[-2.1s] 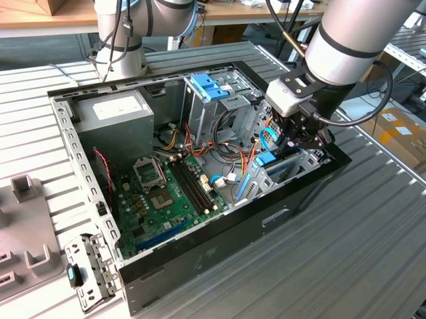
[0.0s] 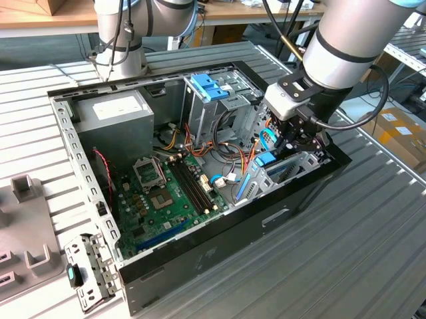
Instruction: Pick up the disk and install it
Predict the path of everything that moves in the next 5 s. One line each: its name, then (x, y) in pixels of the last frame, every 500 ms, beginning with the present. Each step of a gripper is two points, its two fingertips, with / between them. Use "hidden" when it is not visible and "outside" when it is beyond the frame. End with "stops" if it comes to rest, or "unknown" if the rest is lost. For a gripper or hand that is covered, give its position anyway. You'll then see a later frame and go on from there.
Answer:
gripper: (282, 145)/(284, 148) (281, 145)/(284, 148) (278, 141)/(288, 152) (278, 140)/(289, 153) (282, 135)/(294, 148) (281, 135)/(293, 148) (276, 138)/(288, 151) (277, 138)/(288, 151) (280, 137)/(291, 149) (282, 136)/(293, 148) (283, 135)/(294, 147)

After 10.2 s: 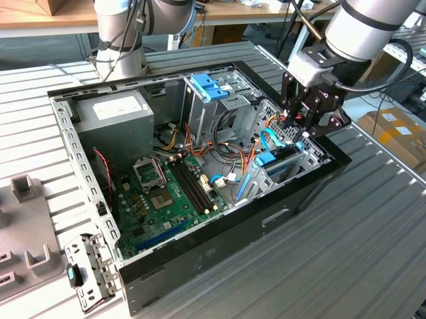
gripper: (287, 128)/(298, 139) (288, 126)/(299, 137) (289, 124)/(300, 136) (291, 123)/(303, 134) (292, 122)/(304, 133) (291, 122)/(304, 133) stops

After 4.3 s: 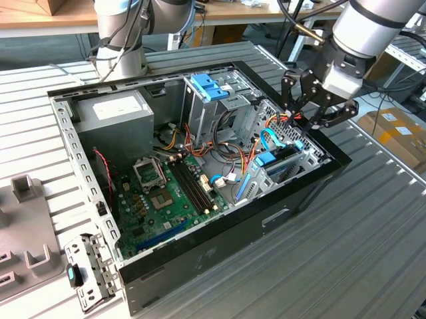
gripper: (289, 124)/(304, 131) (289, 124)/(305, 130) (289, 124)/(305, 129) (289, 125)/(305, 128) (289, 125)/(305, 127) (290, 125)/(305, 127) (292, 127)/(308, 129) (293, 126)/(309, 129) (293, 123)/(308, 127) (295, 121)/(311, 124) (295, 116)/(310, 120)

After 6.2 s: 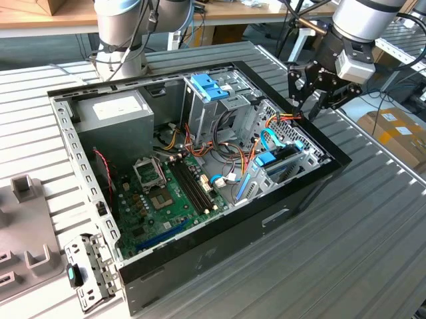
gripper: (296, 113)/(311, 116) (296, 113)/(311, 116) (298, 113)/(309, 116) (299, 112)/(310, 115) (302, 113)/(307, 114) (303, 113)/(306, 114) (304, 111)/(307, 112) (305, 109)/(308, 110) (302, 110)/(306, 111) stops

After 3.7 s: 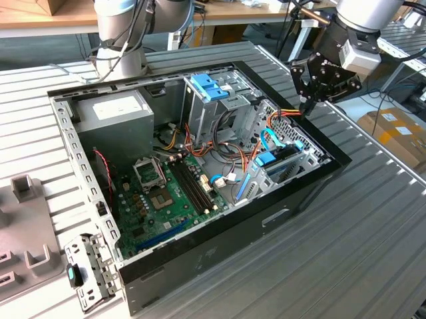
gripper: (304, 109)/(307, 110) (301, 111)/(305, 111) (301, 111)/(304, 112) (301, 112)/(304, 113) (301, 112)/(304, 114) (301, 113)/(304, 114) (301, 113)/(304, 114) (302, 113)/(305, 115) (302, 114)/(305, 116) (301, 115)/(304, 117) (297, 117)/(300, 119)

